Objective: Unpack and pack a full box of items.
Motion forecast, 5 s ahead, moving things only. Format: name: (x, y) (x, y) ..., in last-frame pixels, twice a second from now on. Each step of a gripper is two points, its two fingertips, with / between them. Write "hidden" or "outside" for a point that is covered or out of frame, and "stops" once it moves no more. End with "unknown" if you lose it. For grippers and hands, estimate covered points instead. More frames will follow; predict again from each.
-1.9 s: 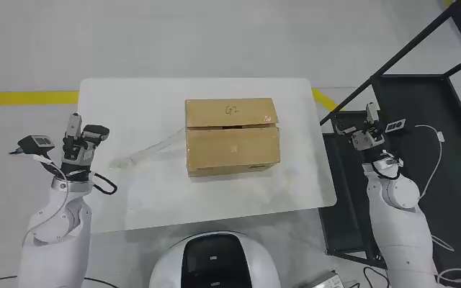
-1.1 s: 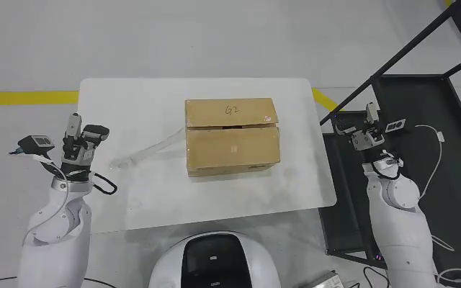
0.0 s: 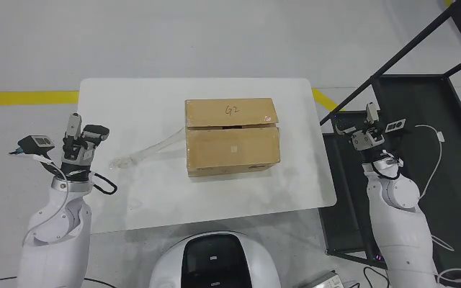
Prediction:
robot's left gripper: (101, 122)/(75, 116) (103, 122)/(78, 116) (148, 132)/(124, 131) (152, 131)/(127, 131) (166, 134)/(146, 134) (169, 120)/(153, 116) (161, 120)/(143, 117) (164, 121)/(145, 118) (178, 126)/(160, 114) (189, 130)/(174, 113) (196, 108)/(175, 90)
robot's right gripper: (374, 103)/(340, 118) (370, 104)/(338, 118) (334, 123)/(314, 131) (331, 125)/(310, 130) (306, 129)/(295, 131) (287, 131)/(282, 132) (280, 133)/(272, 134) (283, 169)/(270, 165) (269, 191)/(267, 185) (268, 185)/(266, 180) (273, 183)/(269, 178)

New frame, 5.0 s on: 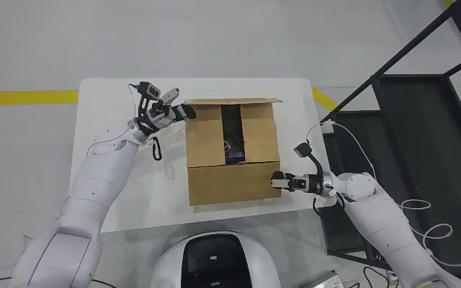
robot's left gripper: (196, 108)/(175, 90) (194, 101)/(171, 84) (201, 96)/(179, 77) (195, 77)/(176, 58) (185, 80)/(176, 61) (184, 81)/(180, 62) (185, 74)/(180, 58) (185, 74)/(180, 58) (195, 72)/(201, 57) (182, 68)/(191, 53) (162, 63)/(162, 49)
robot's right gripper: (273, 183)/(269, 178) (274, 182)/(270, 177) (274, 182)/(270, 177) (274, 182)/(270, 177) (274, 182)/(270, 177) (274, 182)/(270, 177) (274, 182)/(270, 177) (274, 182)/(270, 177) (274, 182)/(270, 177) (276, 173)/(270, 171) (292, 134)/(286, 138)

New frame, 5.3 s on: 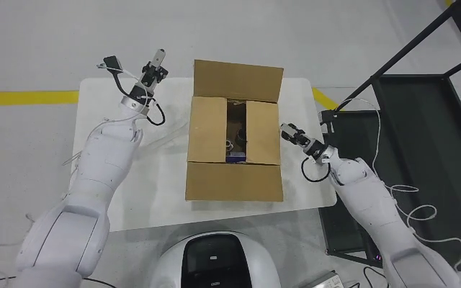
cardboard box: (235, 132) (229, 134) (221, 136) (213, 139) (212, 142) (214, 144) (215, 145) (215, 145) (215, 145) (215, 145) (221, 144)
robot's left gripper: (162, 63)/(162, 52) (164, 65)/(165, 53) (166, 74)/(164, 60) (181, 79)/(180, 64) (177, 88)/(184, 71) (170, 98)/(178, 80) (154, 71)/(153, 55) (156, 90)/(144, 74) (161, 111)/(147, 95) (164, 144)/(161, 131) (169, 164)/(168, 153)
robot's right gripper: (283, 125)/(283, 127) (268, 115)/(274, 118) (252, 131)/(255, 130) (265, 137)/(266, 134) (275, 151)/(275, 148) (276, 153)/(276, 150) (274, 154)/(273, 146) (238, 159)/(244, 154) (237, 160)/(243, 154) (207, 160)/(216, 154) (221, 151)/(228, 147)

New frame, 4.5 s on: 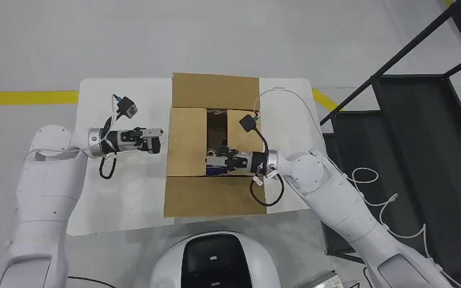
cardboard box: (215, 145) (221, 144) (229, 144) (233, 144) (231, 145) (224, 146) (216, 148) stops
robot's left gripper: (164, 144)/(161, 131) (169, 164)/(168, 153) (190, 160)/(185, 144) (171, 138)/(151, 119) (148, 121)/(124, 104) (149, 117)/(125, 101) (133, 88)/(95, 77) (153, 113)/(121, 100) (147, 133)/(141, 117) (164, 153)/(160, 139) (170, 160)/(166, 144)
robot's right gripper: (207, 160)/(216, 154) (221, 151)/(228, 147) (234, 151)/(242, 146) (217, 161)/(228, 158) (206, 156)/(219, 153) (203, 165)/(215, 164) (164, 174)/(169, 164) (138, 180)/(150, 165) (169, 165)/(180, 154) (256, 133)/(266, 138) (262, 138)/(269, 149)

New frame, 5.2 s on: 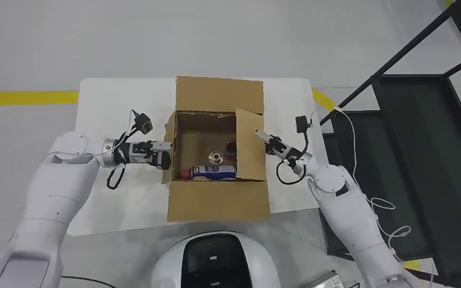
cardboard box: (218, 148) (219, 144) (219, 141) (219, 138) stops
robot's left gripper: (173, 161)/(170, 145) (173, 154)/(170, 136) (170, 126)/(158, 111) (203, 113)/(201, 98) (205, 112)/(202, 98) (228, 128)/(241, 115) (244, 116)/(255, 103) (275, 129)/(283, 117) (274, 129)/(284, 116) (272, 120)/(281, 108) (265, 112)/(275, 99)
robot's right gripper: (257, 130)/(263, 141) (256, 121)/(264, 130) (268, 125)/(273, 130) (281, 134)/(279, 136) (281, 134)/(279, 136) (299, 124)/(293, 131) (292, 142)/(280, 148) (286, 168)/(271, 173) (292, 152)/(281, 154) (286, 165)/(275, 165) (280, 165)/(269, 167)

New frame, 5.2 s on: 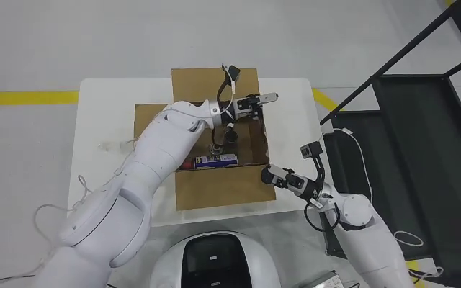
robot's left gripper: (265, 109)/(276, 95) (269, 103)/(280, 93) (255, 101)/(261, 97) (193, 121)/(199, 118) (146, 132)/(135, 125) (110, 126)/(90, 112) (126, 119)/(111, 101) stops
robot's right gripper: (272, 167)/(261, 170) (296, 145)/(279, 147) (284, 134)/(285, 139) (262, 136)/(268, 139) (276, 130)/(280, 126) stops

